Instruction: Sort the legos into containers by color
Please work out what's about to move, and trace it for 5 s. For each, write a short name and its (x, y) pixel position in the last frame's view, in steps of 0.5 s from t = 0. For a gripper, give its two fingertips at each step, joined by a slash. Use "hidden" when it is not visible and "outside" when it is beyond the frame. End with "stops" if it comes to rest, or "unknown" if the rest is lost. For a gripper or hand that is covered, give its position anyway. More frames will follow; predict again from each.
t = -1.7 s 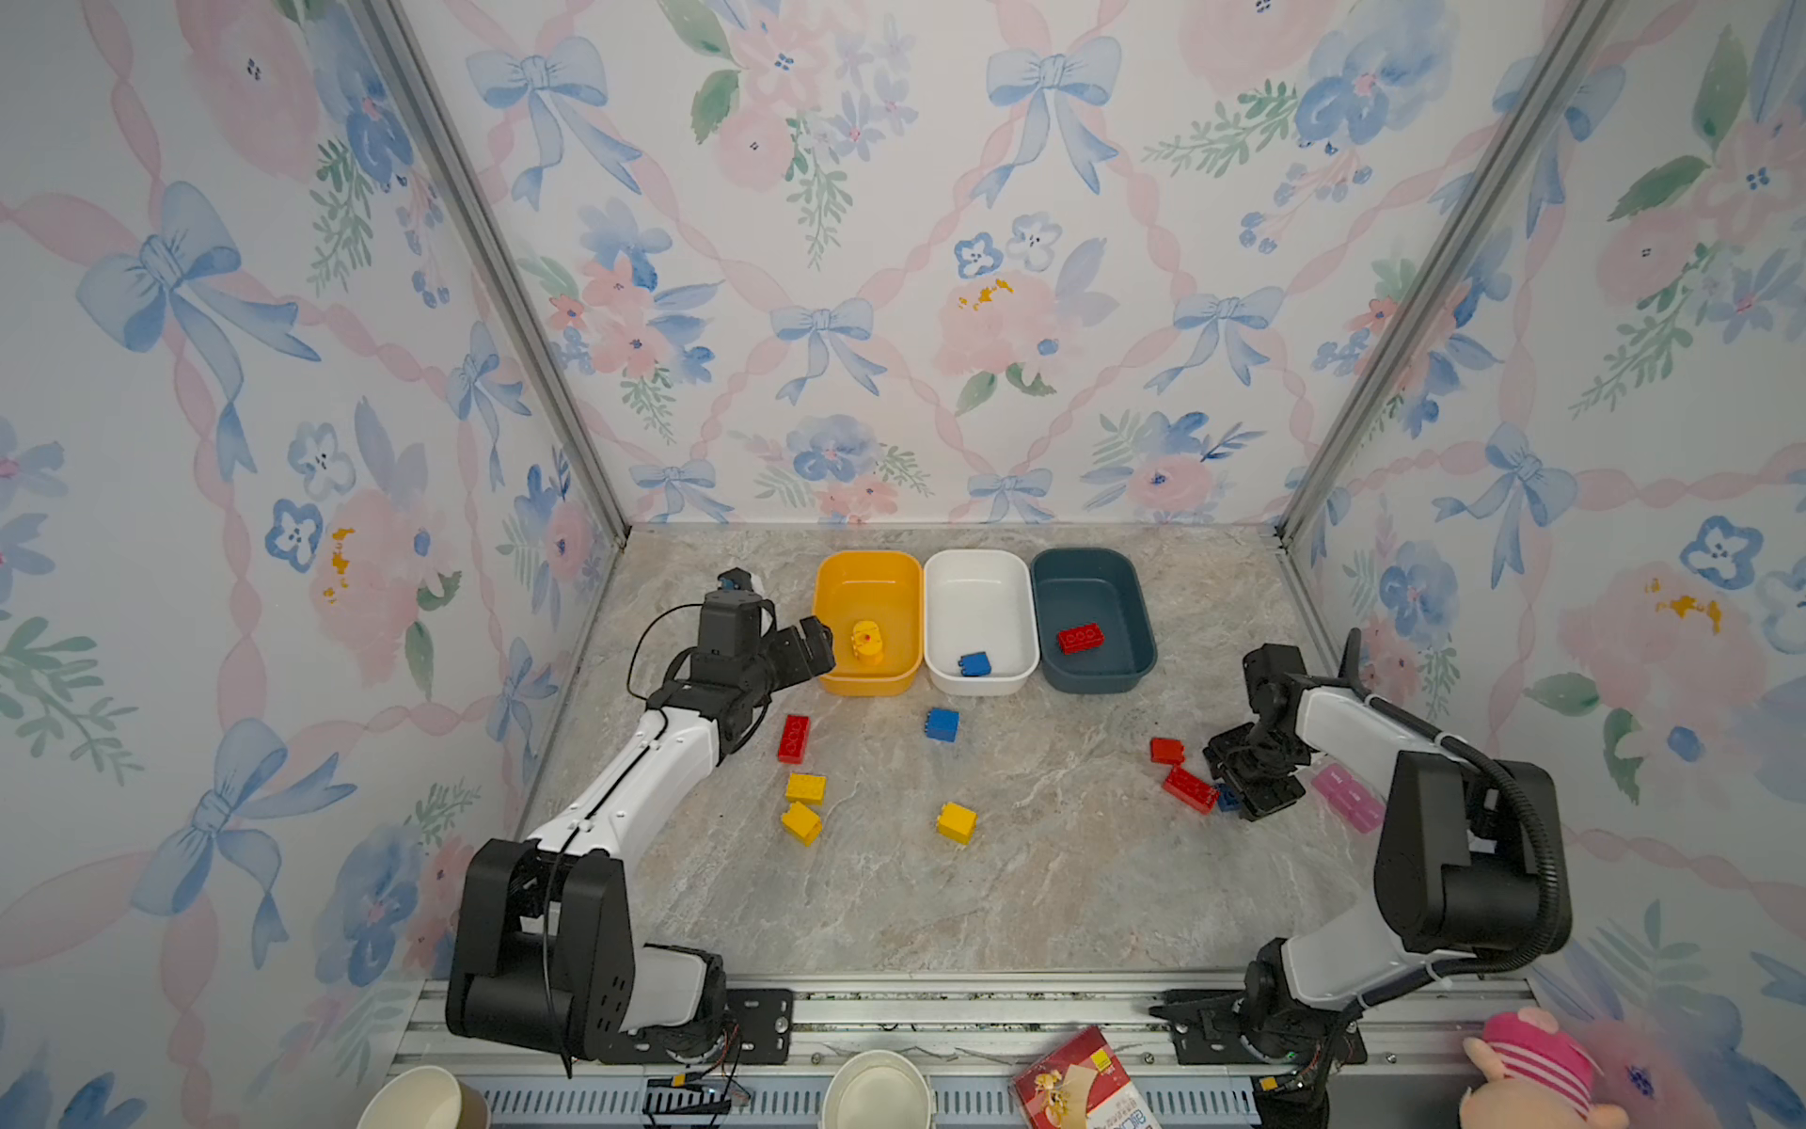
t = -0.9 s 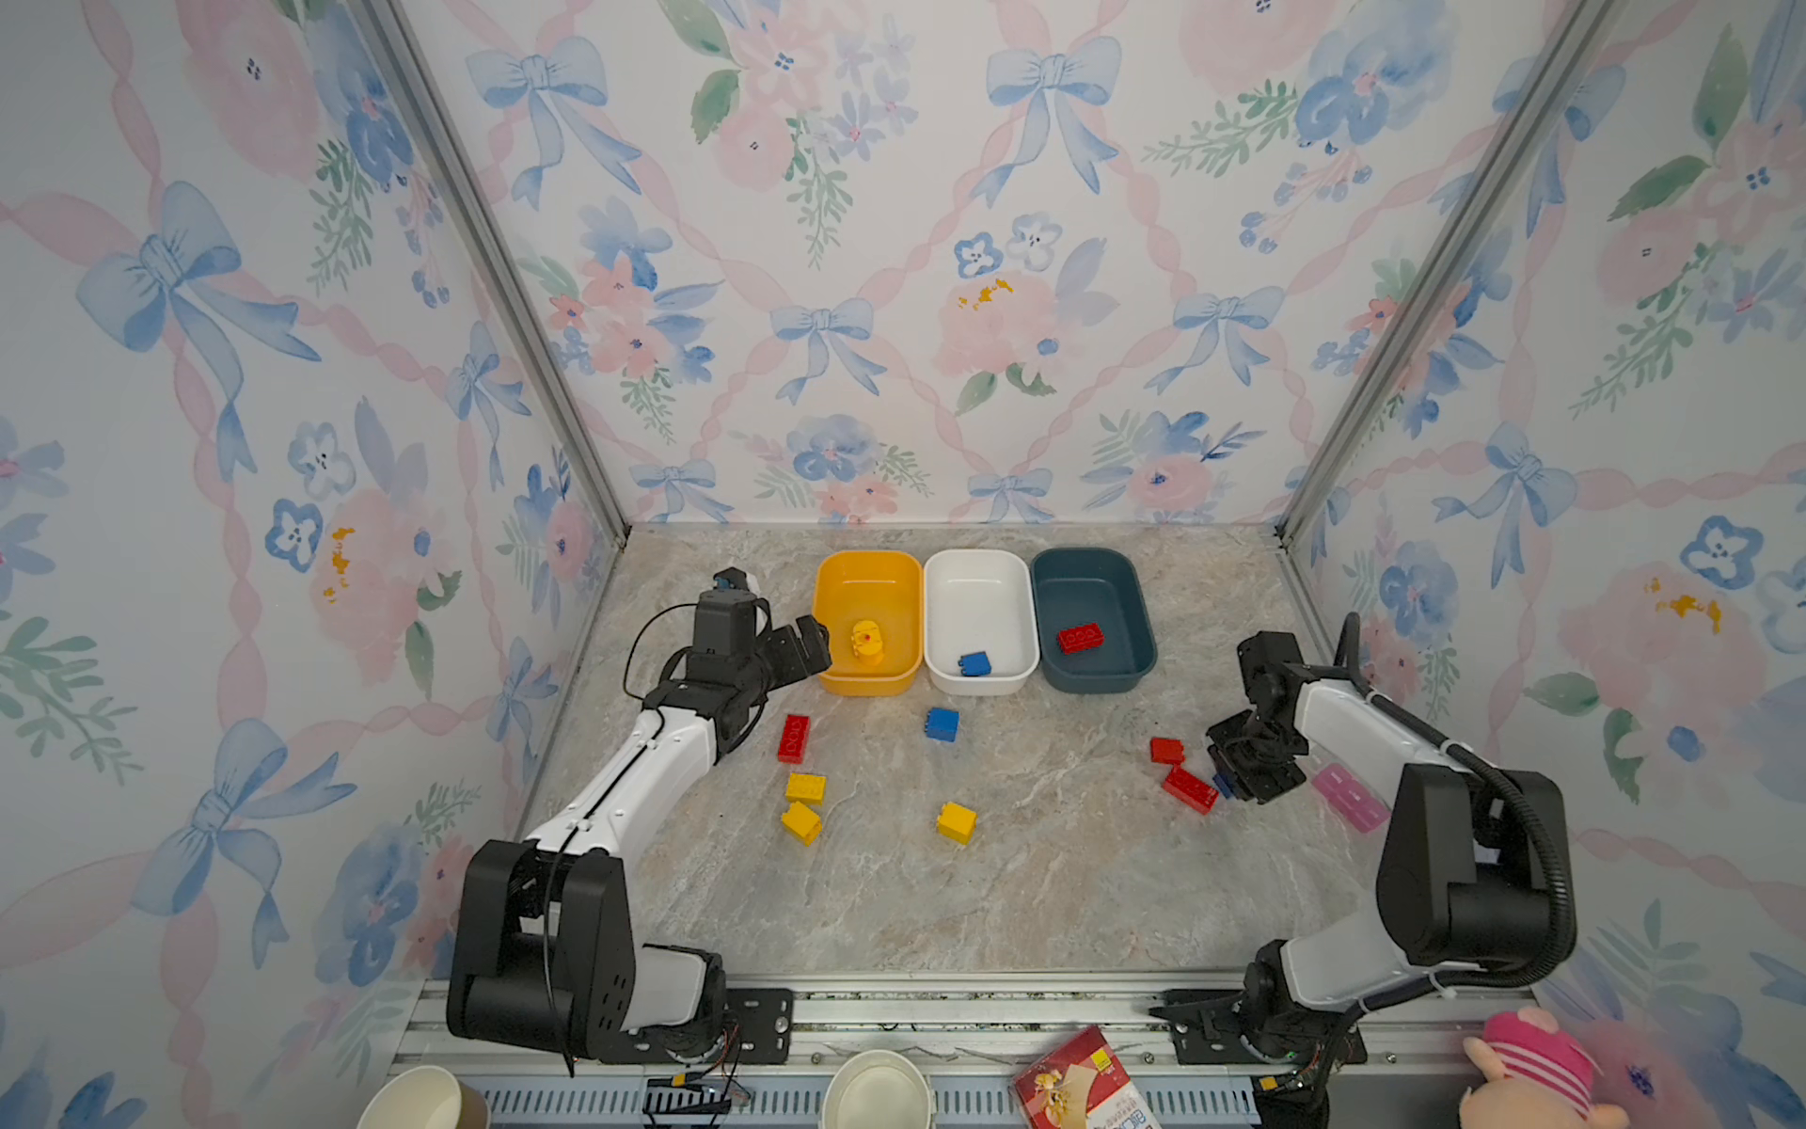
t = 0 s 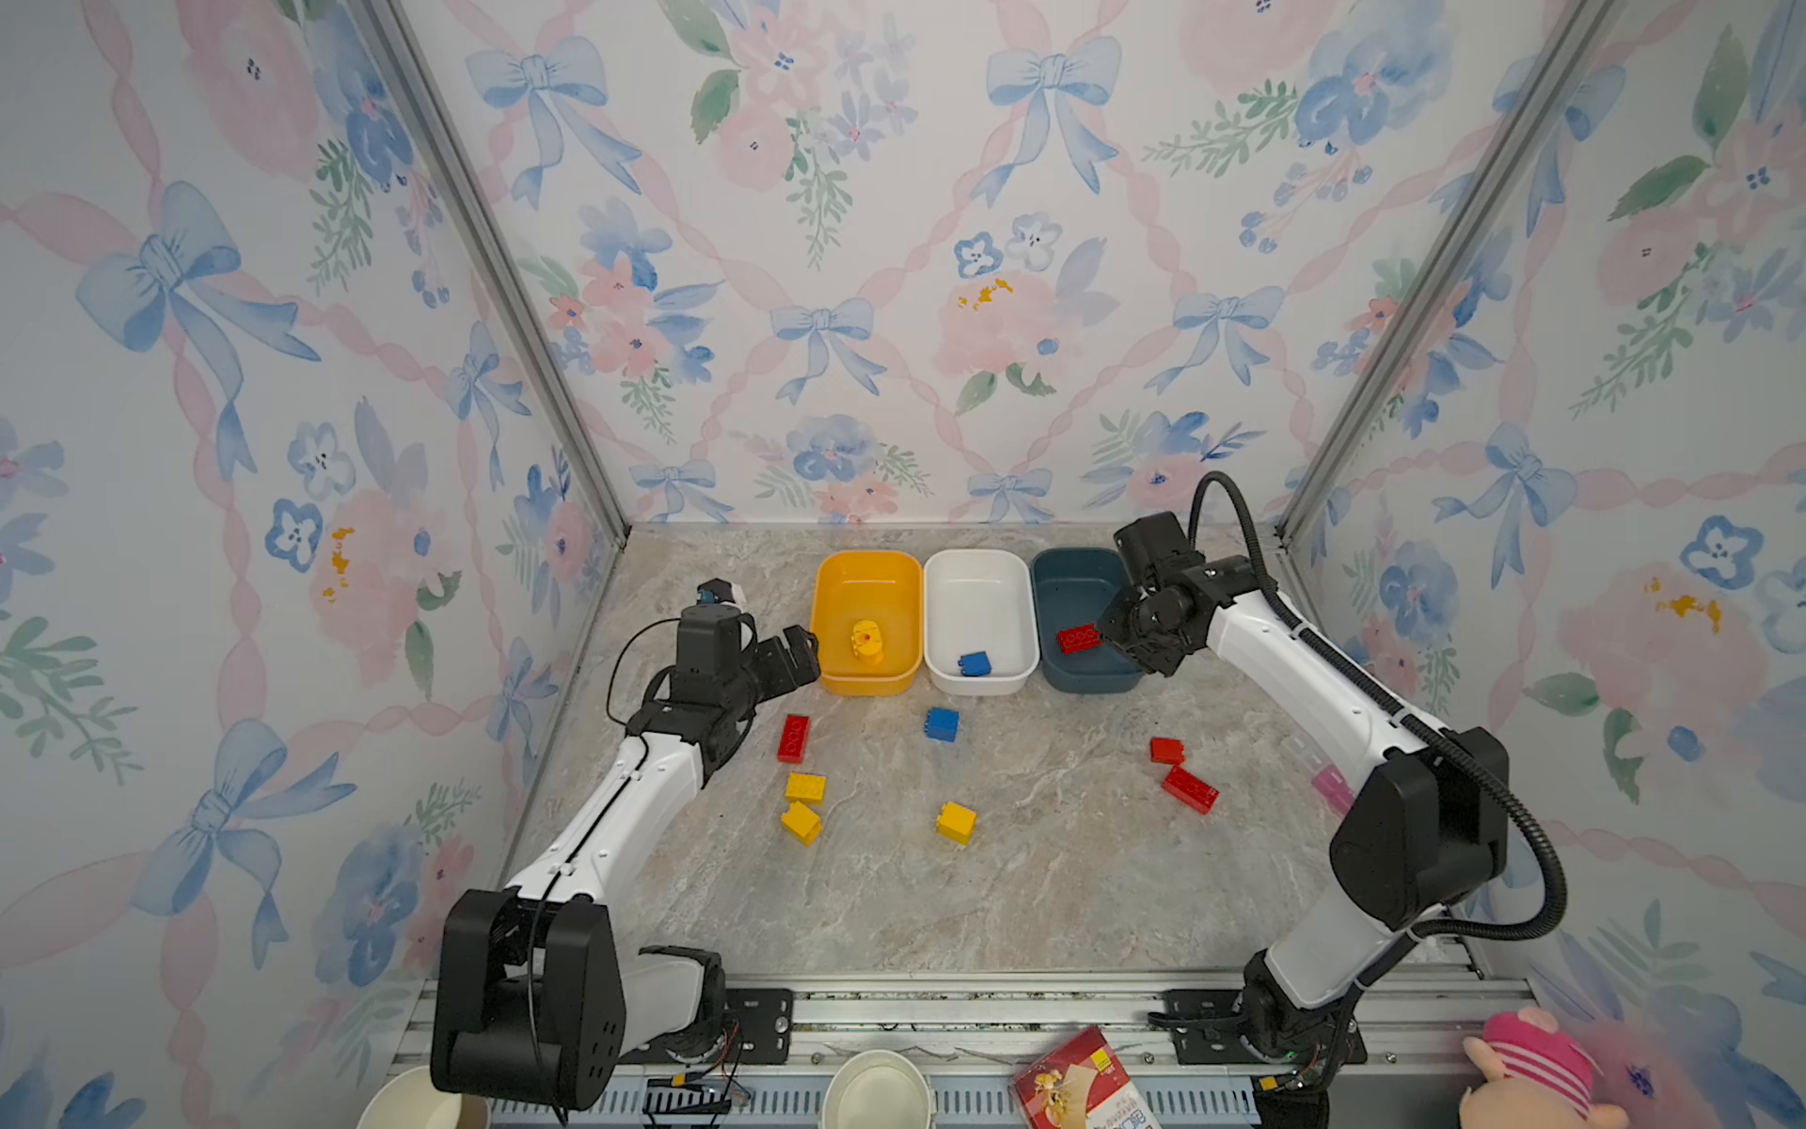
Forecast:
robot's right gripper: (1111, 638)/(1131, 652) (1020, 629)/(1042, 638) (983, 613)/(1004, 620) (973, 627)/(1004, 633) (971, 639)/(1012, 647) (1014, 654)/(1072, 663) (1109, 708)/(1177, 723) (1138, 729)/(1200, 742) (1143, 745)/(1195, 754) stops

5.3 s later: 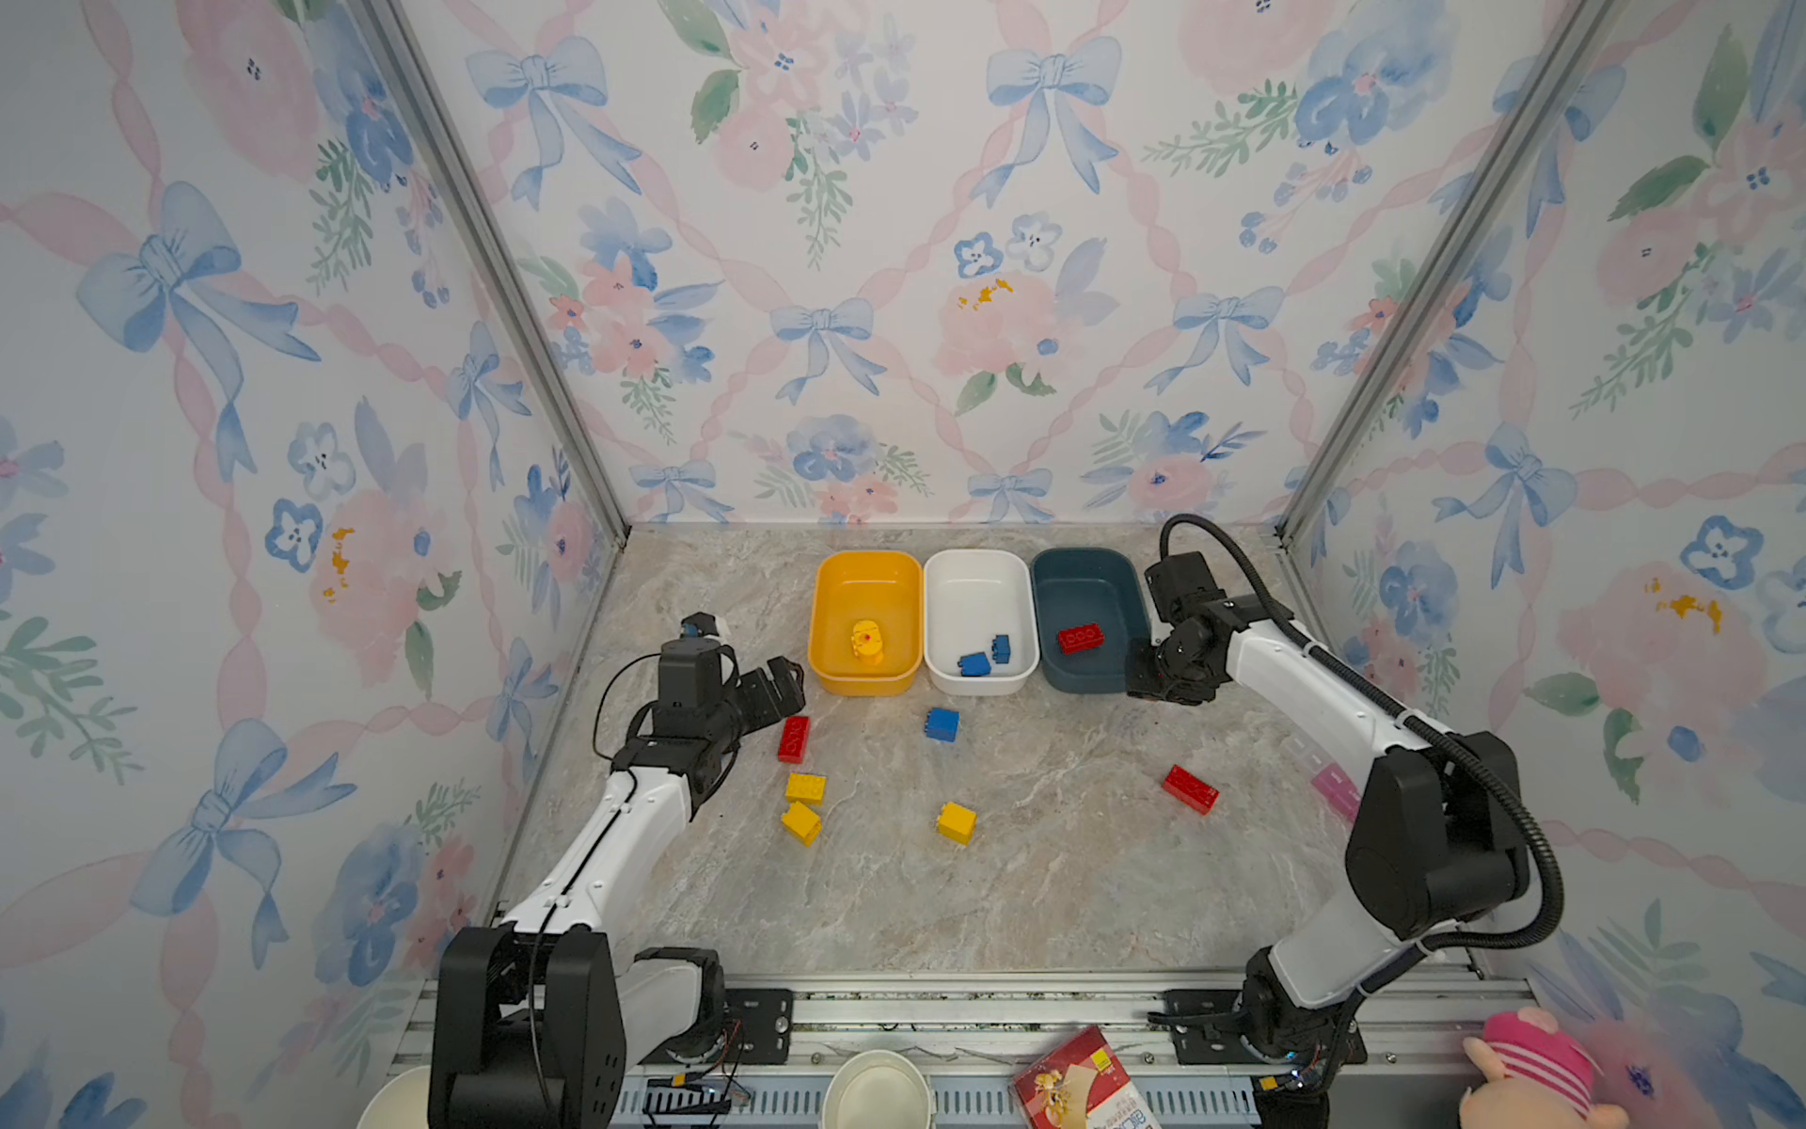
long red lego brick: (793, 737) (793, 737) (793, 737) (793, 737) (793, 737) (793, 737) (793, 737) (795, 736) (801, 734) hidden (1036, 632)
robot's left gripper: (742, 696)/(800, 671) (741, 695)/(799, 671) (740, 695)/(797, 670) (738, 700)/(797, 675) (745, 707)/(805, 687) (768, 716)/(822, 711) (773, 738)/(816, 738) (785, 742)/(806, 742) (805, 729)/(824, 729) (891, 691)/(910, 695) (1023, 640)/(1042, 644)
robot's right gripper: (1130, 686)/(1161, 691) (1096, 630)/(1126, 634) (1082, 650)/(1119, 655) (1078, 645)/(1126, 651) (1090, 637)/(1154, 647) (1104, 669)/(1175, 680) (1108, 678)/(1178, 691) (1113, 678)/(1183, 693) (1117, 683)/(1186, 700) (1125, 688)/(1193, 711) (1138, 702)/(1204, 732)

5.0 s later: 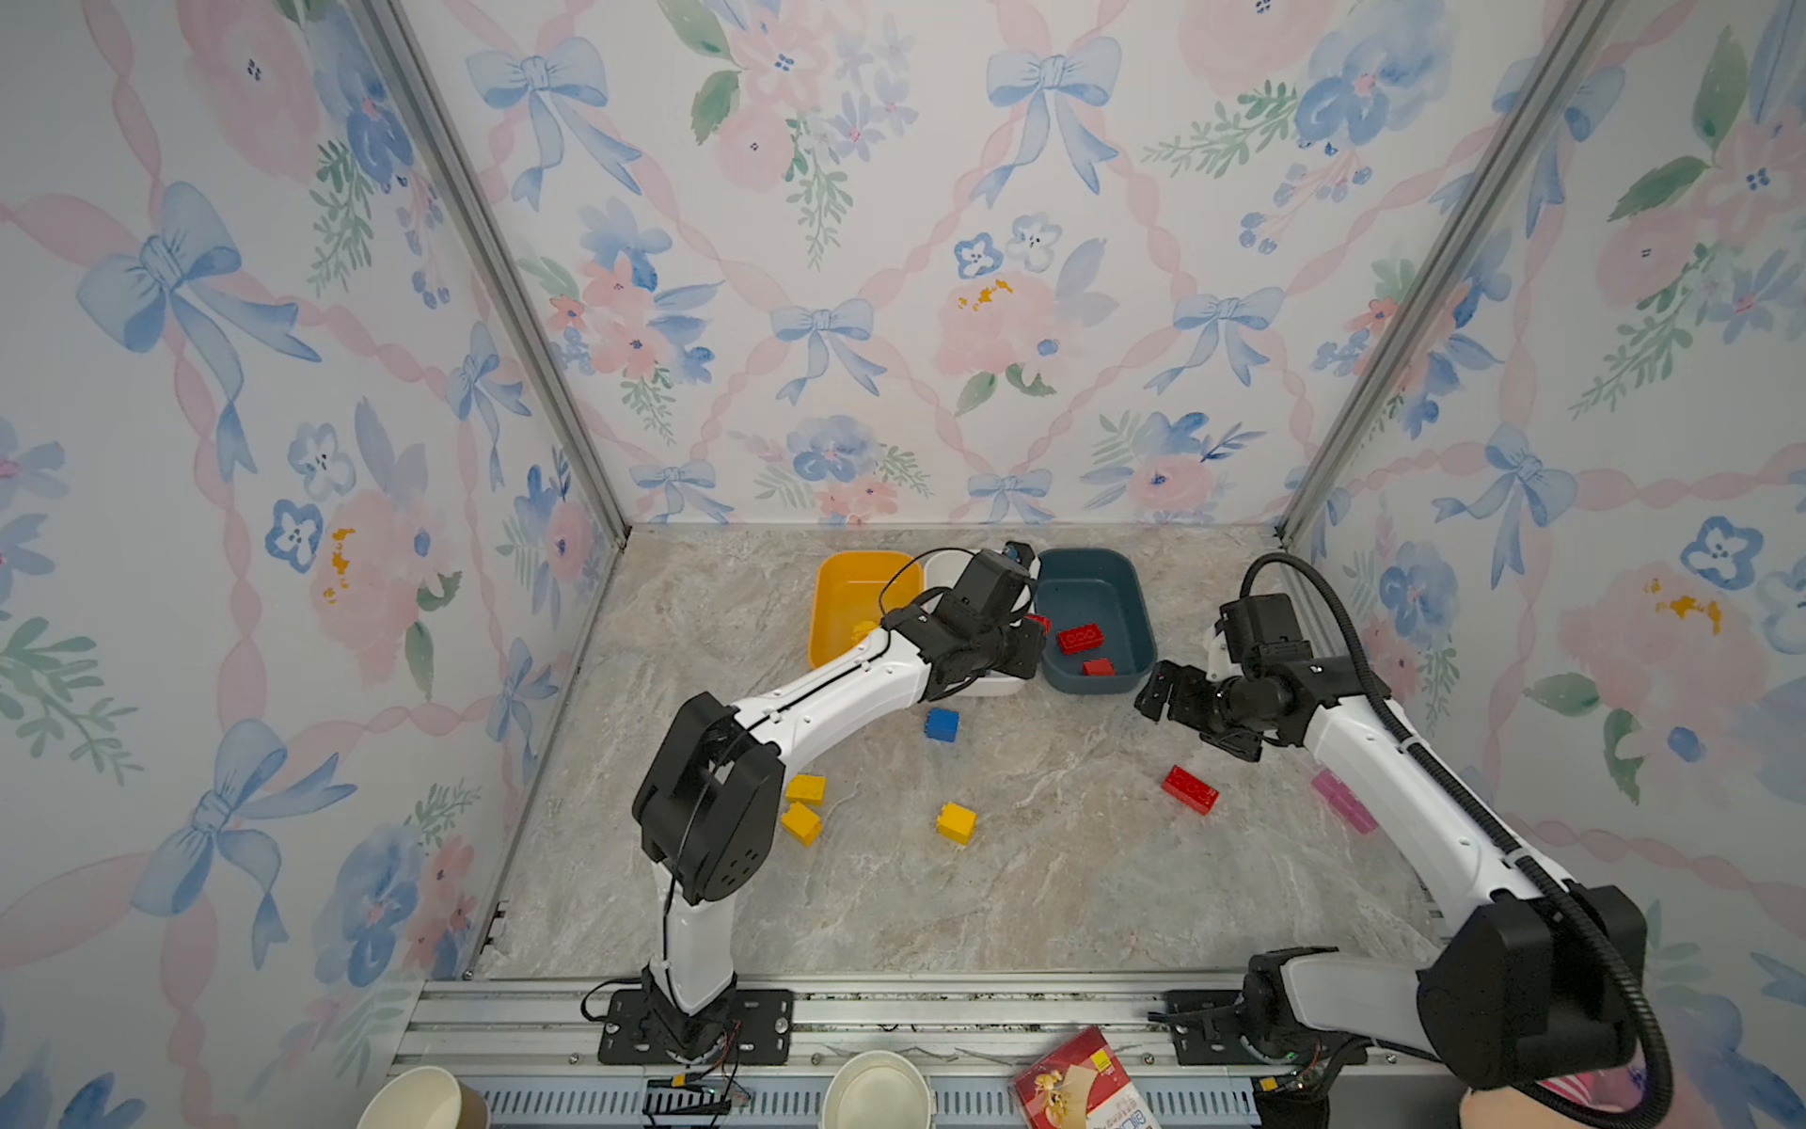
long red lego brick: (1036, 632) (1089, 621) (1081, 648) (1073, 660) stops
long red lego brick: (1188, 787) (1188, 787) (1188, 787) (1188, 787) (1188, 787) (1188, 787) (1188, 787) (1188, 787) (1189, 789) (1187, 773) (1154, 675)
robot's left gripper: (1023, 640)/(1042, 644) (1080, 626)/(1098, 630) (1078, 630)/(1098, 634) (1061, 620)/(1108, 629) (1051, 592)/(1108, 601) (964, 612)/(1023, 613) (927, 617)/(987, 617) (920, 623)/(981, 621) (916, 622)/(976, 620) (889, 630)/(950, 625) (853, 656)/(913, 647)
robot's right gripper: (1138, 702)/(1204, 732) (1144, 707)/(1210, 738) (1146, 710)/(1213, 742) (1149, 712)/(1216, 744) (1157, 733)/(1227, 768) (1158, 761)/(1229, 796) (1159, 776)/(1229, 811) (1158, 768)/(1227, 805) (1165, 779)/(1217, 809) (1165, 775)/(1211, 801) (1131, 667)/(1178, 683)

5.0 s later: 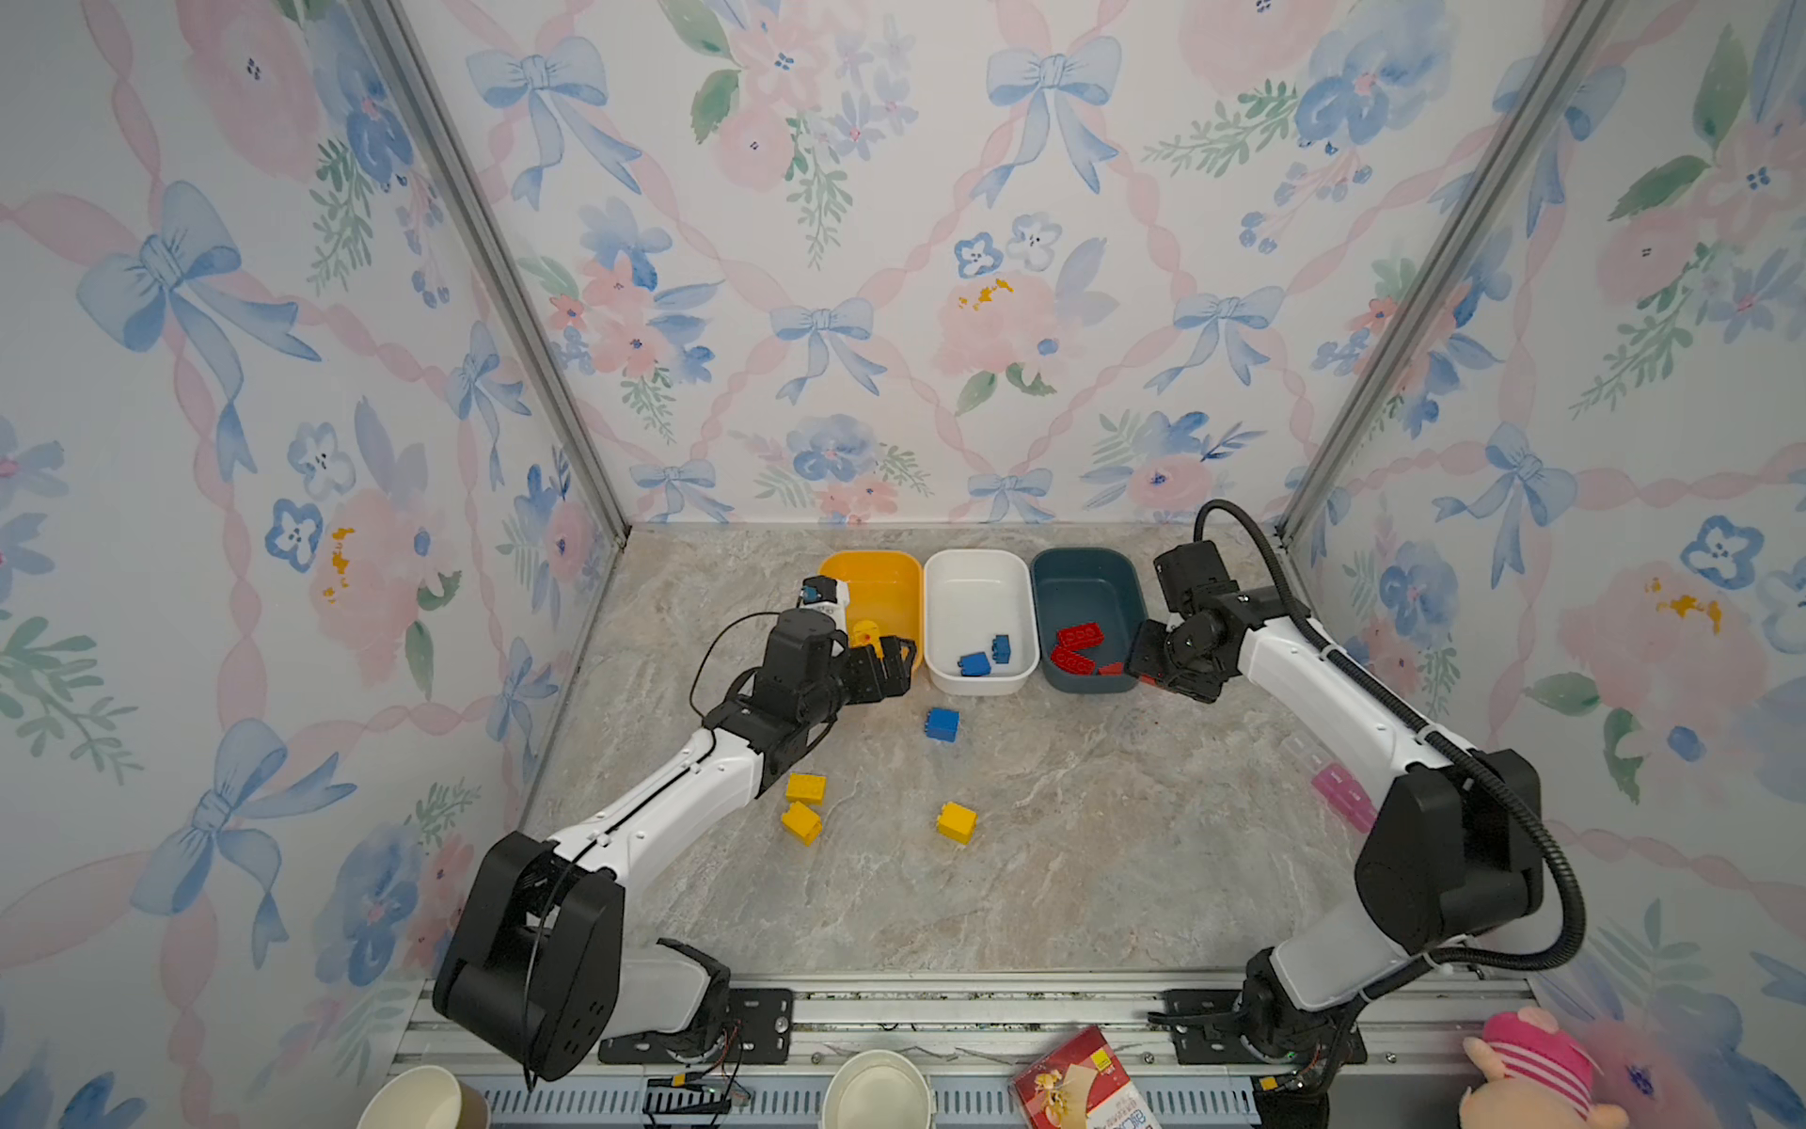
long red lego brick: (1154, 675) (1103, 635) (1095, 655) (1095, 652) (1101, 646) (1101, 646) hidden hidden hidden hidden (1101, 646)
robot's left gripper: (853, 656)/(913, 647) (831, 667)/(891, 656) (826, 674)/(886, 663) (813, 681)/(875, 667) (764, 702)/(827, 675) (701, 736)/(758, 696) (686, 745)/(740, 705) (695, 754)/(745, 717) (703, 753)/(739, 726) (707, 748)/(733, 728) (754, 709)/(782, 692)
robot's right gripper: (1131, 667)/(1178, 683) (1083, 629)/(1127, 635) (1068, 646)/(1123, 649) (1066, 638)/(1125, 642) (1065, 626)/(1133, 632) (1061, 656)/(1129, 662) (1056, 666)/(1124, 673) (1052, 668)/(1119, 677) (1055, 662)/(1123, 671) (1057, 664)/(1124, 673) (1062, 687)/(1130, 698)

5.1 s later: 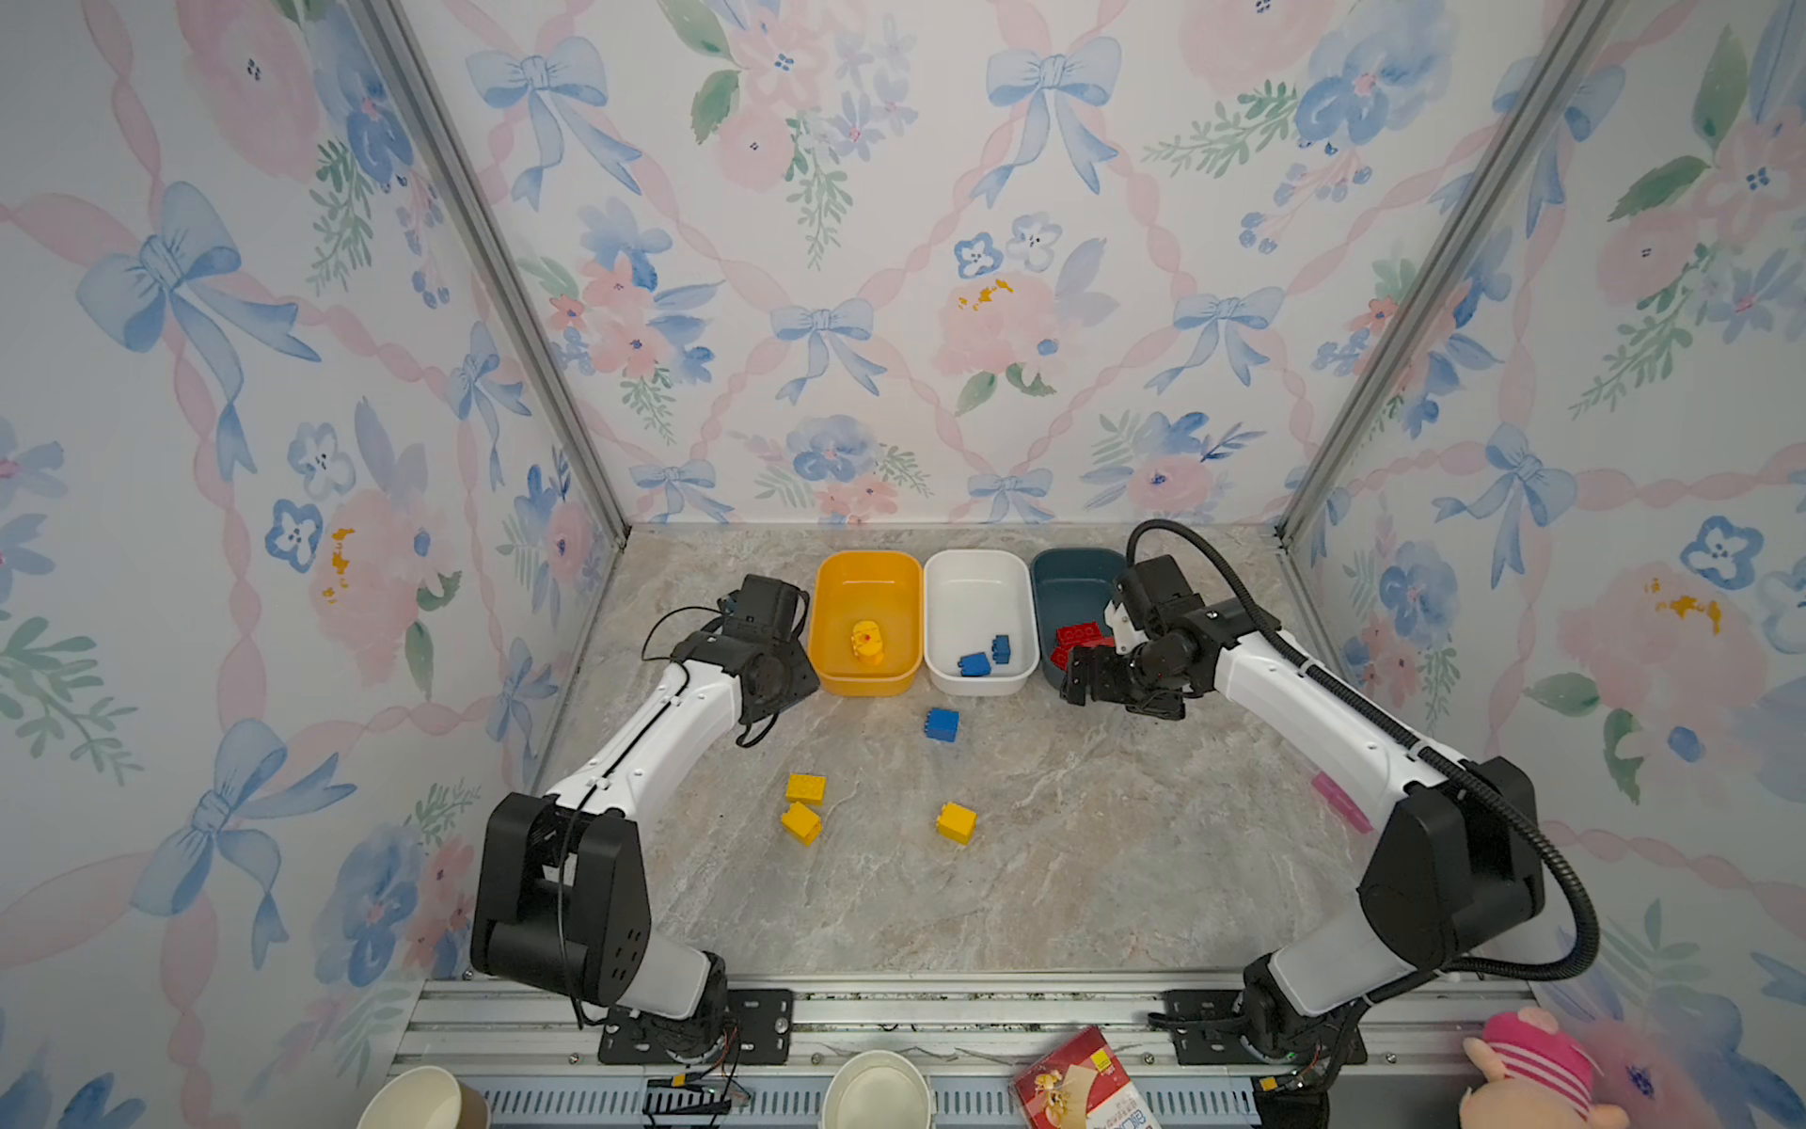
robot's left gripper: (773, 695)/(801, 680) (893, 620)/(923, 610) (960, 619)/(989, 614) (956, 628)/(994, 623) (950, 629)/(993, 624) (882, 668)/(943, 665) (795, 726)/(862, 724) (783, 759)/(840, 759) (783, 780)/(835, 778) stops
robot's right gripper: (1063, 692)/(1130, 704) (1068, 704)/(1135, 719) (1070, 700)/(1137, 716) (1070, 700)/(1137, 716) (1070, 700)/(1137, 716) (1069, 701)/(1136, 717) (1053, 711)/(1117, 727) (1041, 712)/(1103, 727) stops

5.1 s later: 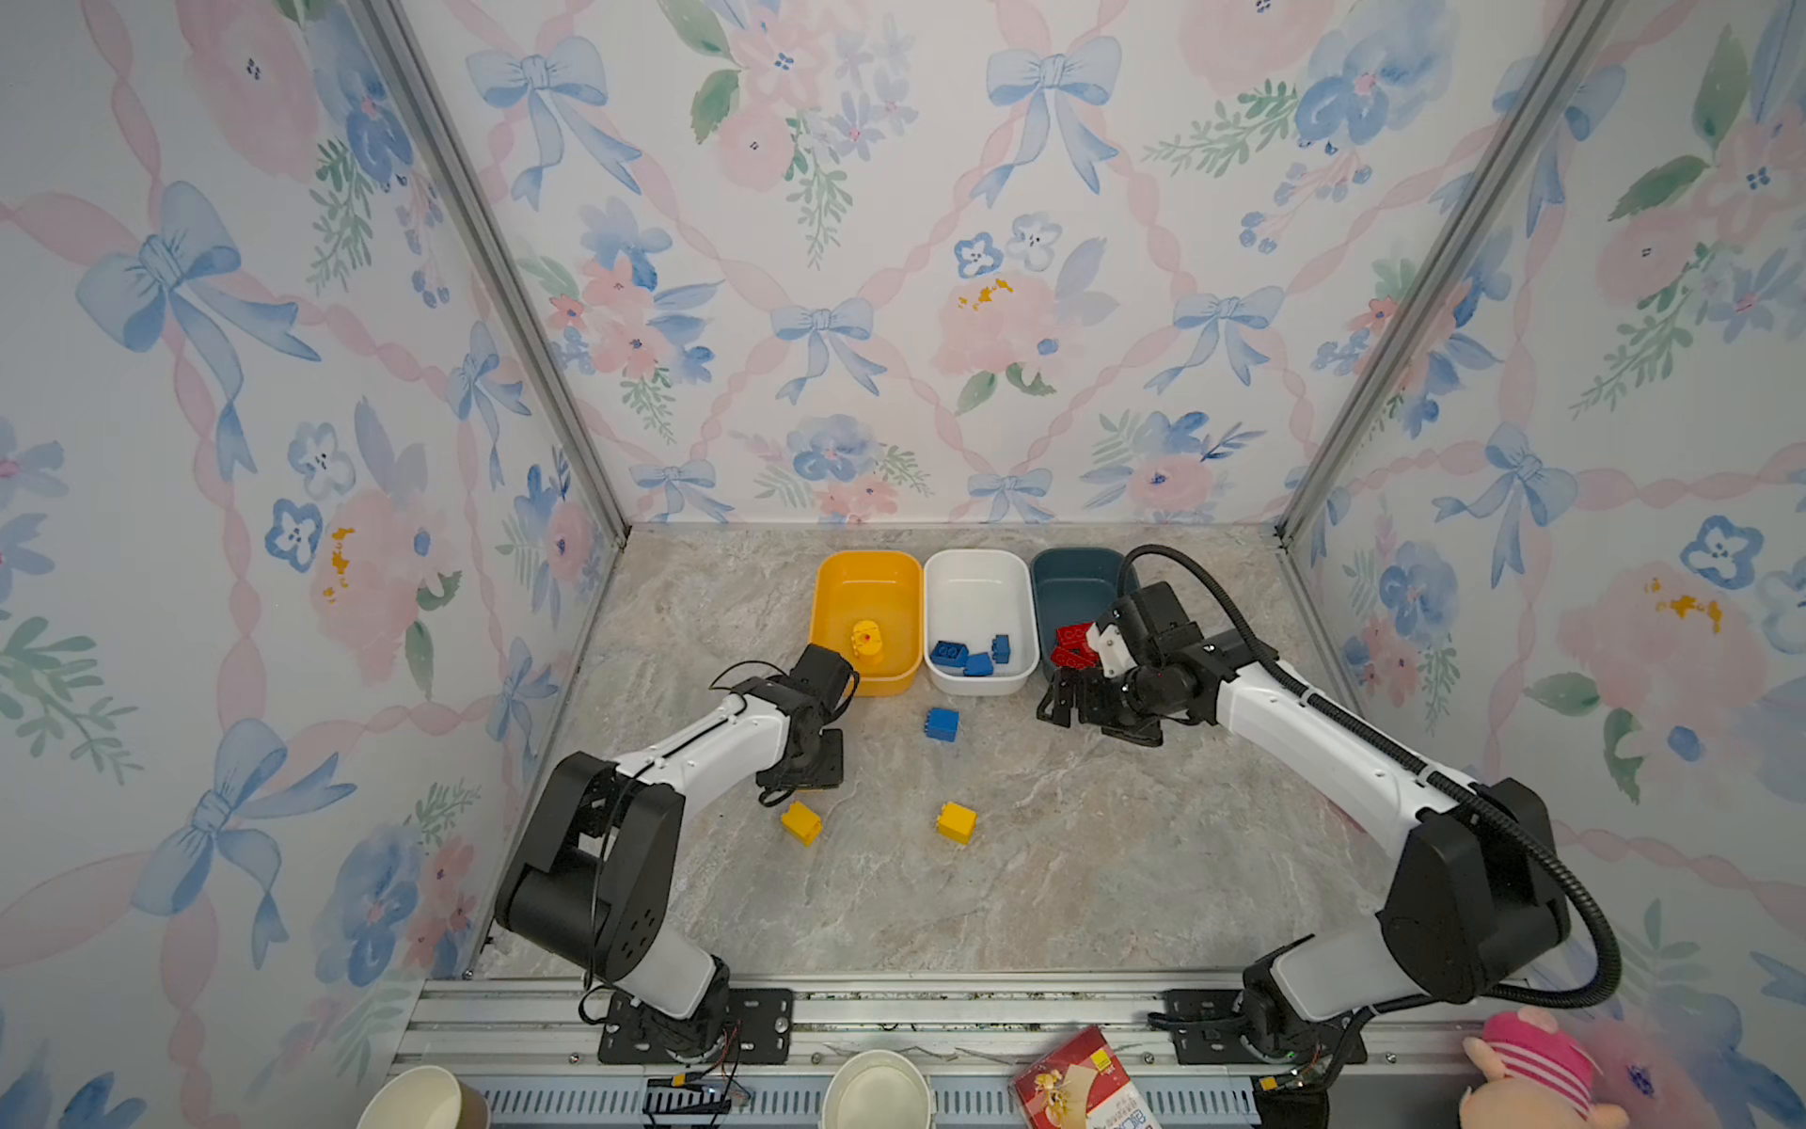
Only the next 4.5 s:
robot's left gripper: (793, 779)/(826, 777) (817, 669)/(849, 665) (839, 646)/(869, 644) (835, 647)/(875, 644) (845, 642)/(892, 639) (879, 685)/(938, 684) (908, 716)/(969, 719) (918, 723)/(973, 727) stops

